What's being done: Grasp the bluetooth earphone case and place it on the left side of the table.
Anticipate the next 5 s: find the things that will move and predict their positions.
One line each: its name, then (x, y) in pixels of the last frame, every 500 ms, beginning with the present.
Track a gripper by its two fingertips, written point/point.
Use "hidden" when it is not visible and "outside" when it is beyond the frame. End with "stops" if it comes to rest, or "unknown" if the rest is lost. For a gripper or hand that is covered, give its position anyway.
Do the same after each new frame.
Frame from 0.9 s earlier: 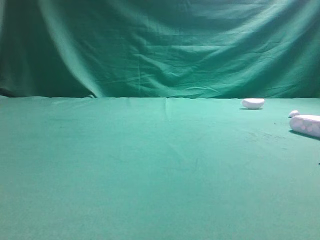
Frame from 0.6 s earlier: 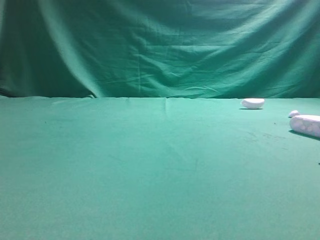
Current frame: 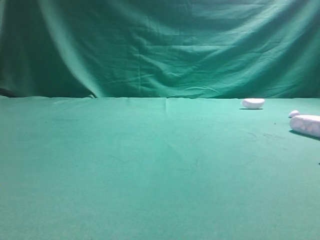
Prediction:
white earphone case: (309, 125) (309, 125) (309, 125) (309, 125) (309, 125) (309, 125) (309, 125) (308, 125) (305, 113) (199, 56) (73, 77)
black robot gripper: outside outside outside outside outside outside outside outside (297, 116)/(319, 112) (189, 57)/(218, 55) (58, 80)/(92, 79)

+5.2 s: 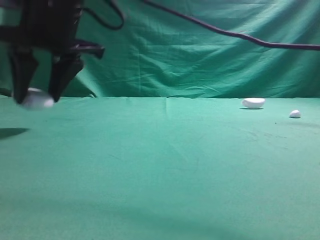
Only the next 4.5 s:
white earphone case: (36, 99) (28, 120) stops
black robot gripper: (19, 103)/(55, 101) (2, 115)/(59, 112) outside outside outside outside outside outside outside outside

